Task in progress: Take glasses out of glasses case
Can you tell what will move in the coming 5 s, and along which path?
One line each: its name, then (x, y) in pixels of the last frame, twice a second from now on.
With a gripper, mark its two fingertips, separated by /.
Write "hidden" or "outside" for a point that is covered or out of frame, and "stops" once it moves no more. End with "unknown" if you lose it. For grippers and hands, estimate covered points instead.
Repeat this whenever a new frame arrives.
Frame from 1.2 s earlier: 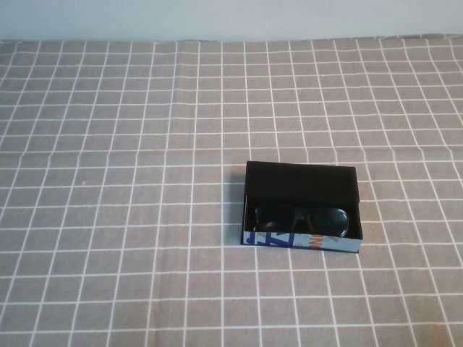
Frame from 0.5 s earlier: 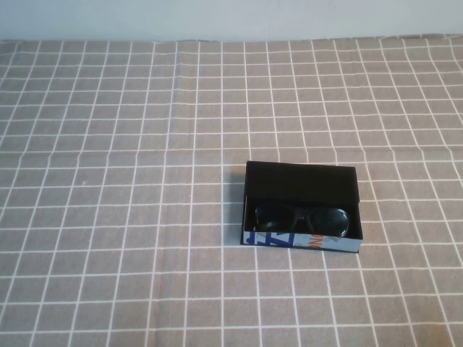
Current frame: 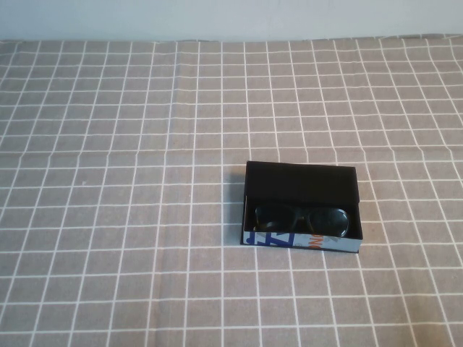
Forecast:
black-framed glasses: (302, 220) (302, 220) (302, 220) (302, 220) (302, 221) (302, 222) (302, 223) (304, 228) (307, 217) (320, 201) (363, 200)
robot's right gripper: outside outside outside outside (425, 187)/(432, 184) (328, 185)/(341, 166) (305, 210)/(312, 190) (307, 212)/(311, 191) (298, 228)/(300, 215) (307, 204)/(307, 202) (337, 162)/(339, 161)

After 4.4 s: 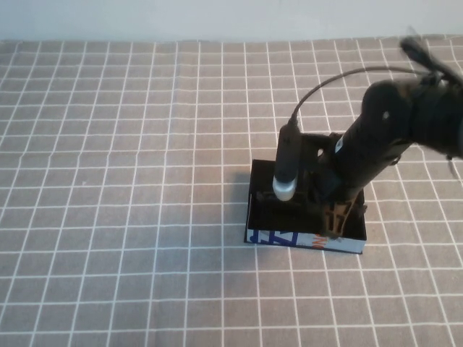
black-framed glasses: (311, 201) (354, 201) (397, 204) (426, 224) (415, 241) (407, 250) stops
robot's right gripper: (304, 215)/(304, 213) (332, 159)/(333, 158) (399, 202)/(402, 202) (423, 225)/(425, 225) (411, 243)/(413, 243) (406, 243)/(417, 243) (417, 206)/(427, 206) outside outside outside outside

